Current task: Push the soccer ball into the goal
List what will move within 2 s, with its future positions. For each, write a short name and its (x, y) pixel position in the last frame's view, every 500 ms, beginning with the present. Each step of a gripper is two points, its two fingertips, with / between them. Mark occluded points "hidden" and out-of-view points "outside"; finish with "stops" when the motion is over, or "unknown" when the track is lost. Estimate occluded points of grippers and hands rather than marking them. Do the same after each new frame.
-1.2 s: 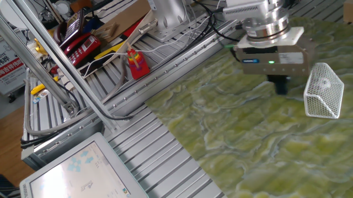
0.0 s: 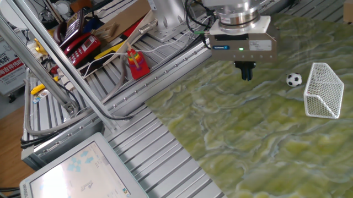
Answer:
robot gripper: (244, 79)/(249, 80) (245, 81)/(250, 81) (248, 83)/(253, 83) (252, 81)/(258, 82) (256, 78)/(262, 78)

